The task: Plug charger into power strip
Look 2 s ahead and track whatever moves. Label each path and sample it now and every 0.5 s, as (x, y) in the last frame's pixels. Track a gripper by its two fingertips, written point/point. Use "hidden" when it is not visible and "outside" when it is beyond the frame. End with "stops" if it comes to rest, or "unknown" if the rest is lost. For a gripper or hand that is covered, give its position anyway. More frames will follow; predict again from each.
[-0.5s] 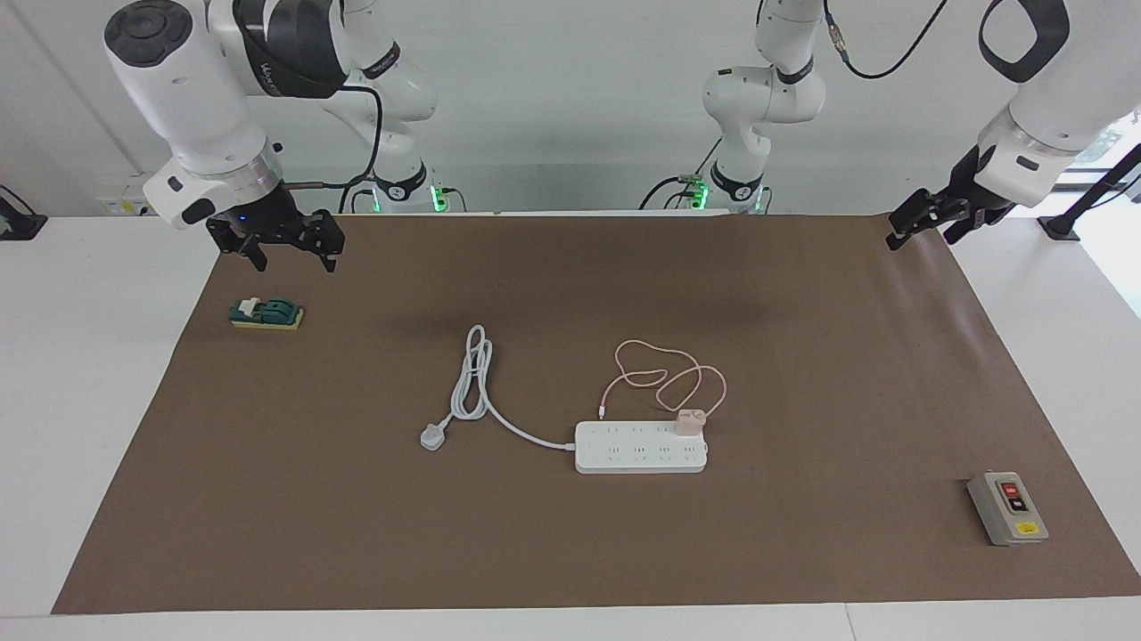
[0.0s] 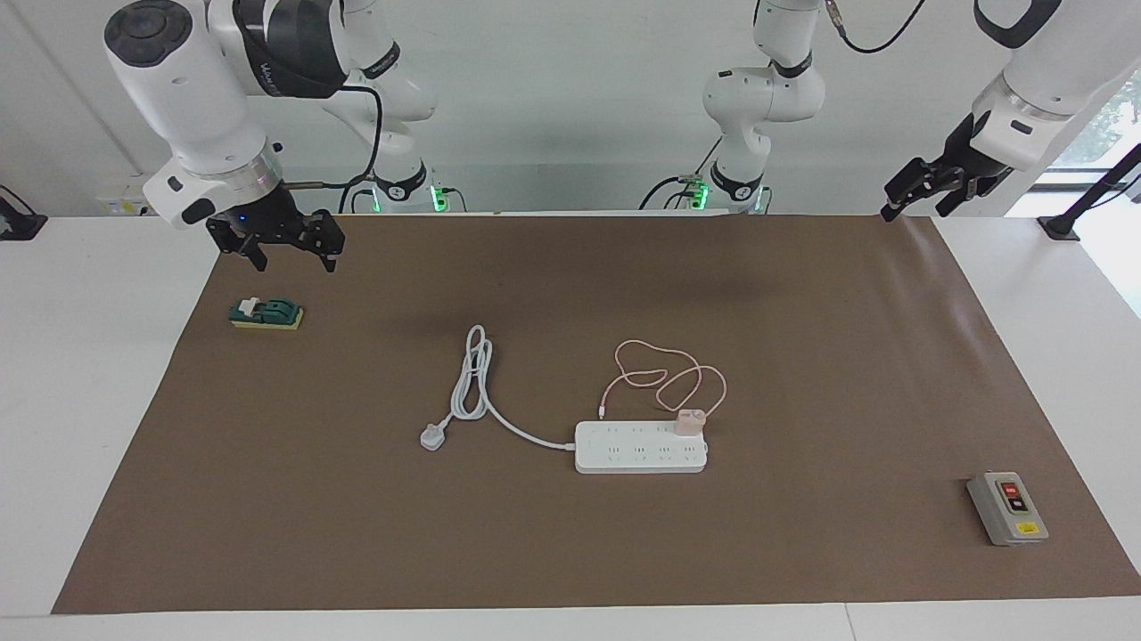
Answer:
robot's left gripper: (890, 214)/(941, 209) (873, 238)/(924, 233) stops

